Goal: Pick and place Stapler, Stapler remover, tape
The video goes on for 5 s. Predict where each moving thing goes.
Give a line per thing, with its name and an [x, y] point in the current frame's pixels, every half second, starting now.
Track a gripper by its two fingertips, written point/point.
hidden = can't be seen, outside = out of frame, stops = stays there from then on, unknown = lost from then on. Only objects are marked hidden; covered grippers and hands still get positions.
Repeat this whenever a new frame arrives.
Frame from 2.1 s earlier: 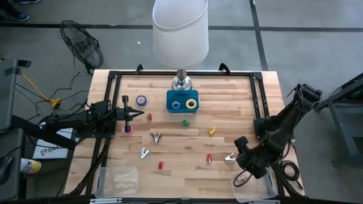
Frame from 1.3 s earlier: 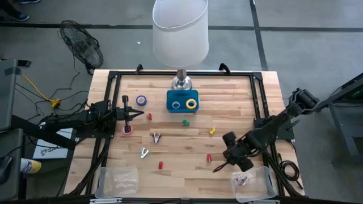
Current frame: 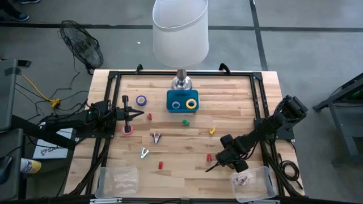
robot's right gripper: [233, 160]/[229, 152] [232, 159]/[230, 154] [237, 162]/[237, 158] [255, 175]/[254, 171] [258, 182]/[257, 177] [257, 181]/[256, 176] [257, 183]/[257, 174] [263, 187]/[261, 176] [263, 180]/[258, 169] [244, 151]/[236, 143] [224, 131]/[216, 124]

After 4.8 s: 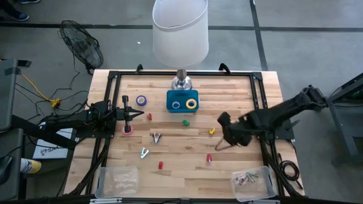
robot's right gripper: [230, 135]/[222, 128] [219, 129]/[210, 124] [217, 130]/[208, 127] [216, 131]/[207, 128] [216, 131]/[207, 129] [216, 131]/[207, 129] [216, 131]/[209, 129] [216, 132]/[210, 129] [216, 134]/[211, 131] stops

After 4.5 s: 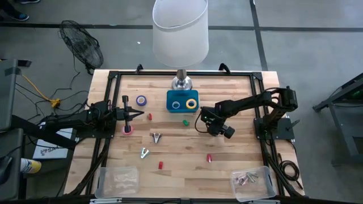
yellow mini stapler: hidden hidden hidden hidden [193, 130] [187, 125] [179, 118] [172, 112] [170, 110] [170, 110] [167, 108]
robot's left gripper: [144, 113]/[144, 113] [144, 113]/[144, 113] [144, 113]/[144, 113] [144, 113]/[144, 113] [144, 112]/[144, 112] [143, 108]/[143, 108] [140, 106]/[140, 106] [148, 104]/[148, 104] [164, 103]/[164, 105] [166, 102]/[166, 111] [166, 101]/[166, 110]
robot's right gripper: [216, 135]/[211, 131] [215, 134]/[212, 132] [210, 135]/[207, 131] [200, 135]/[199, 132] [193, 133]/[192, 129] [188, 130]/[188, 126] [177, 120]/[177, 116] [171, 116]/[171, 111] [169, 114]/[169, 109] [168, 114]/[168, 109] [166, 112]/[166, 107]

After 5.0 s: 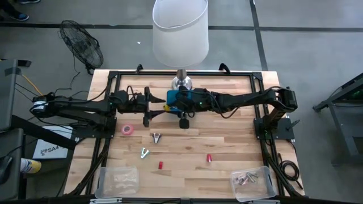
yellow mini stapler: [167, 108] [166, 107] [166, 107] [166, 107] [166, 108] [165, 110] [163, 114] [151, 131] [139, 148] [130, 164] [126, 172]
robot's left gripper: [166, 101]/[166, 110] [166, 101]/[166, 110] [166, 103]/[166, 109] [166, 105]/[166, 108] [166, 106]/[166, 108] [166, 106]/[166, 108] [165, 113]/[164, 115] [151, 131]/[150, 133] [141, 150]/[140, 151] [131, 165]/[130, 166] [128, 175]/[128, 177]
robot's right gripper: [166, 112]/[166, 107] [166, 111]/[166, 106] [165, 110]/[166, 106] [165, 111]/[166, 106] [166, 110]/[166, 105] [167, 112]/[167, 105] [174, 114]/[176, 107] [180, 118]/[181, 111] [182, 119]/[183, 112] stops

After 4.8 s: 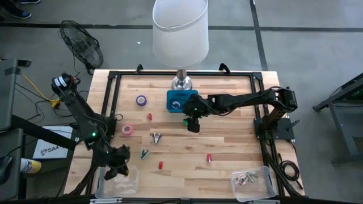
robot's left gripper: [128, 173]/[128, 175] [126, 177]/[127, 179] [127, 176]/[127, 179] [121, 178]/[119, 187] [124, 156]/[122, 166] [129, 147]/[127, 157] stops
robot's right gripper: [184, 120]/[185, 112] [185, 122]/[186, 114] [196, 124]/[198, 118] [199, 131]/[204, 126] [207, 137]/[214, 134] [211, 151]/[219, 149] [207, 158]/[215, 157] [205, 159]/[213, 158] [205, 161]/[212, 160] [205, 161]/[212, 160] [207, 162]/[212, 161]

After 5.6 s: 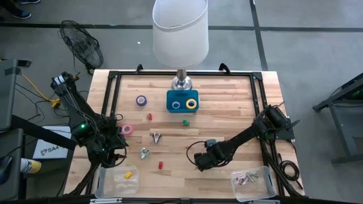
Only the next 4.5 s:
red mini stapler: hidden hidden hidden [163, 142] [162, 142] [158, 139] [158, 138] [158, 138] [158, 139] [155, 142]
robot's left gripper: [129, 147]/[127, 157] [131, 146]/[129, 156] [138, 143]/[137, 154] [146, 138]/[146, 150] [157, 132]/[155, 144] [160, 133]/[157, 145] [160, 134]/[158, 143] [159, 137]/[159, 141] stops
robot's right gripper: [208, 162]/[212, 162] [208, 164]/[211, 163] [187, 159]/[189, 157] [166, 148]/[167, 145] [163, 146]/[163, 142] [159, 143]/[159, 139] [159, 141]/[159, 137] [159, 141]/[159, 138] [159, 142]/[159, 137] [167, 145]/[168, 136]

